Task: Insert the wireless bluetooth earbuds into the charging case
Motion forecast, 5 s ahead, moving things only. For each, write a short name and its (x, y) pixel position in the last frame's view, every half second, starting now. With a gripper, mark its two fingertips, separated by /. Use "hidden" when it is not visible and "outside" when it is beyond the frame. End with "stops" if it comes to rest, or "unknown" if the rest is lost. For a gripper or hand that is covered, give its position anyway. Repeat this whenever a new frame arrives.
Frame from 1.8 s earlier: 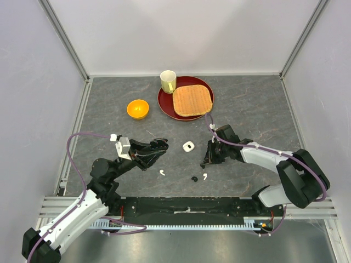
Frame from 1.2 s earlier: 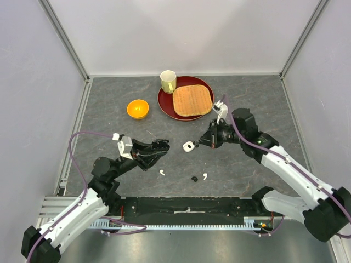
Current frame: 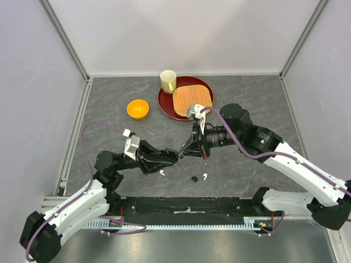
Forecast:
black earbud: (180, 156) (177, 157) (175, 157) (174, 158) (173, 157) (172, 158) (171, 157) hidden hidden hidden (170, 158)
robot's right gripper: (179, 153)/(179, 153) (176, 156)/(176, 156) (174, 155)/(174, 155) (173, 156)/(173, 156) (173, 157)/(175, 151) (177, 148)/(182, 137) (177, 149)/(185, 137) (168, 155)/(175, 142) (167, 153)/(175, 141) (167, 154)/(175, 142) (168, 149)/(177, 138)

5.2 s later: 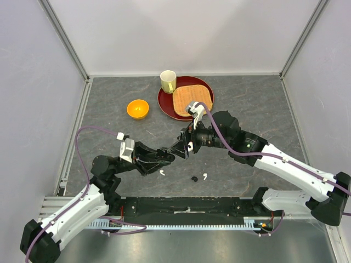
robot's right gripper: (168, 149)/(178, 138) (179, 133)/(189, 124) (196, 153)/(203, 151) (196, 168)/(200, 167) (195, 173)/(198, 172) (194, 175)/(197, 173) (193, 175)/(196, 174) (192, 176)/(195, 174) (192, 176)/(195, 175) (192, 177)/(193, 177) (193, 178)/(193, 178)

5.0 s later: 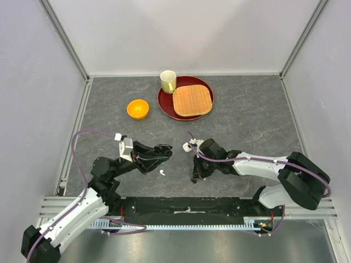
black charging case: (163, 150) (164, 150) (165, 151) (167, 153) (169, 156) (172, 159) (173, 161) (173, 162) (172, 160) (172, 158) (171, 156)
black earbud: (167, 152) (169, 153) (170, 154) (171, 156) (174, 159) (176, 162) (177, 164) (177, 164) (177, 163) (176, 161) (175, 159)
black earbud: (194, 180) (191, 171) (189, 162) (185, 157) (178, 157) (172, 157) (168, 157) stops
robot's left gripper: (167, 152)/(168, 156) (167, 152)/(168, 156) (168, 152)/(169, 156) (172, 157)/(173, 161) (175, 160)/(174, 164) (176, 162)/(176, 166) (177, 162)/(176, 167) (176, 163)/(176, 167) (176, 162)/(176, 167) (175, 158)/(175, 163) (175, 158)/(175, 163)
robot's right gripper: (193, 178)/(193, 178) (191, 172)/(191, 172) (188, 160)/(188, 160) (182, 150)/(182, 150) (175, 152)/(175, 152) (169, 155)/(169, 155) (166, 155)/(166, 155) (167, 156)/(167, 156) (167, 157)/(167, 157) (168, 157)/(169, 153) (168, 156)/(168, 153)

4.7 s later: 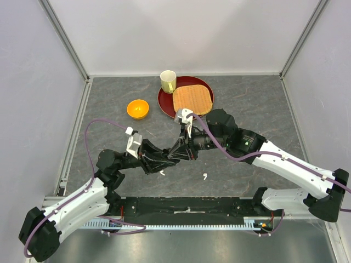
black charging case: (171, 156) (171, 155) (171, 154) (171, 153) (171, 153) (171, 155) (169, 153) (168, 151) (165, 151) stops
robot's left gripper: (175, 158)/(175, 162) (175, 157)/(175, 161) (174, 156)/(174, 160) (174, 156)/(174, 160) (174, 156)/(174, 160) (174, 155)/(175, 159) (175, 145)/(177, 147) (171, 153)/(173, 153) (167, 152)/(170, 152) stops
robot's right gripper: (169, 155)/(169, 153) (167, 156)/(169, 150) (172, 144)/(181, 130) (173, 137)/(187, 130) (172, 143)/(186, 135) (172, 147)/(185, 140) (191, 139)/(206, 140) (195, 141)/(210, 144) (196, 141)/(211, 144) (197, 143)/(211, 146) (198, 144)/(213, 147)

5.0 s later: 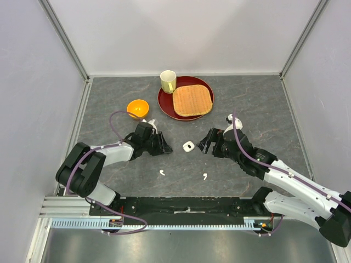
robot's left gripper: (167, 151)/(171, 150) (163, 154)/(167, 153) (156, 153)/(161, 151) (147, 146)/(153, 145) (142, 146)/(148, 146) (142, 148)/(148, 147) (143, 148)/(148, 148) (143, 149)/(149, 148) (144, 149)/(149, 149) (141, 147)/(152, 149) (139, 147)/(151, 148)
robot's right gripper: (198, 144)/(213, 147) (197, 146)/(212, 148) (196, 148)/(211, 150) (193, 146)/(209, 145) (183, 147)/(197, 144) (183, 146)/(194, 143) (185, 145)/(195, 147) (180, 149)/(194, 151) (185, 152)/(196, 141) (183, 156)/(189, 143) (183, 159)/(188, 146)

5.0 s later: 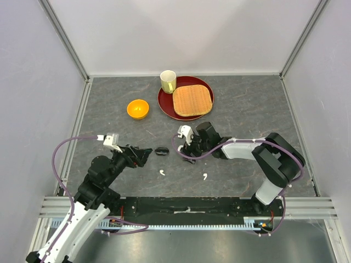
white charging case: (183, 149) (183, 149) (183, 146) (186, 140) (186, 146) (184, 148) (184, 148) (180, 147) (168, 144) (162, 145) (162, 147)
robot's left gripper: (139, 147)/(151, 148) (140, 147)/(152, 148) (142, 149)/(154, 150) (157, 143)/(166, 149) (169, 139)/(175, 147) (176, 146)/(181, 150) (183, 150)/(187, 152) (186, 150)/(188, 151) (173, 144)/(175, 147) (165, 144)/(167, 147) (166, 144)/(168, 148)
robot's right gripper: (183, 159)/(188, 146) (183, 155)/(187, 146) (184, 152)/(186, 147) (186, 142)/(189, 134) (186, 154)/(188, 145) (184, 154)/(187, 146) (183, 155)/(185, 146) (183, 154)/(186, 145) (184, 148)/(196, 134) (169, 141)/(179, 141) (161, 144)/(165, 152)

